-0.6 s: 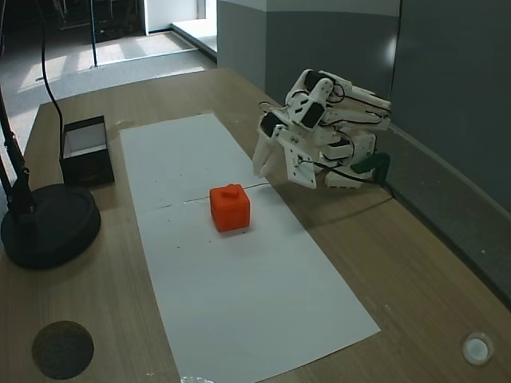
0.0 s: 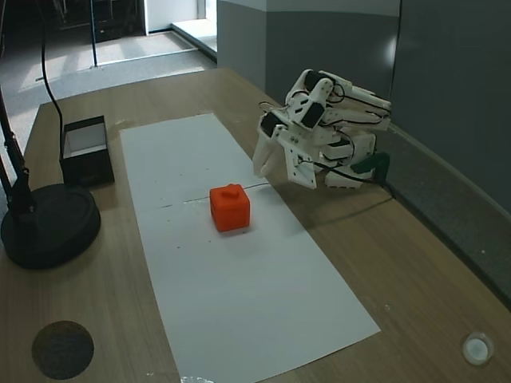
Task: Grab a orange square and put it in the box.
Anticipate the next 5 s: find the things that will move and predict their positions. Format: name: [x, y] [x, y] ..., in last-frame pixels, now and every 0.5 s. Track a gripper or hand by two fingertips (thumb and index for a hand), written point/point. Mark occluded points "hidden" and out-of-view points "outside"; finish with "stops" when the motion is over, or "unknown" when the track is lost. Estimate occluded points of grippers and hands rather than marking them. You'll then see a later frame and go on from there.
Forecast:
orange cube: [230, 208] [230, 208] [230, 208] [230, 208] [230, 208] [223, 194] [189, 126] [155, 57] [123, 67] [92, 98] [84, 114]
white robot gripper: [255, 174]/[261, 176] [235, 144]/[251, 161] [215, 115]/[240, 145] [214, 144]/[258, 153] [199, 201]/[248, 186] [202, 194]/[247, 178] [173, 118]/[210, 117] [145, 43]/[173, 56] [114, 54]/[138, 71] [83, 87]/[105, 105] [76, 105]/[94, 122]
human hand on the left: outside outside outside [39, 55]/[35, 62] [74, 41]/[70, 48] [81, 21]/[81, 29] outside outside outside outside outside
human hand on the right: outside outside outside outside [154, 12]/[159, 15] [135, 24]/[139, 26] [99, 26]/[102, 30] [63, 29]/[66, 33] outside outside outside

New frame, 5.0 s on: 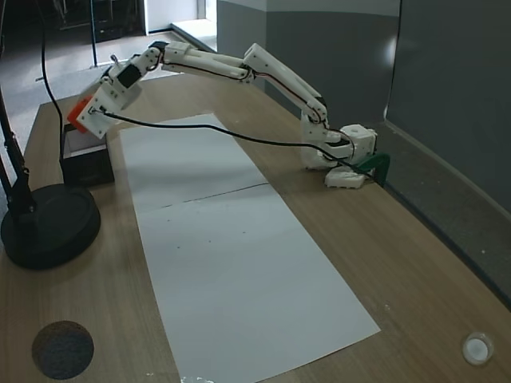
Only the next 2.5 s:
orange cube: [84, 114] [87, 129] [91, 143] [93, 149] stops
white robot gripper: [76, 105]/[94, 122] [91, 97]/[105, 110] [106, 89]/[115, 98] [167, 59]/[171, 64] [238, 51]/[240, 56] [248, 81]/[248, 86]

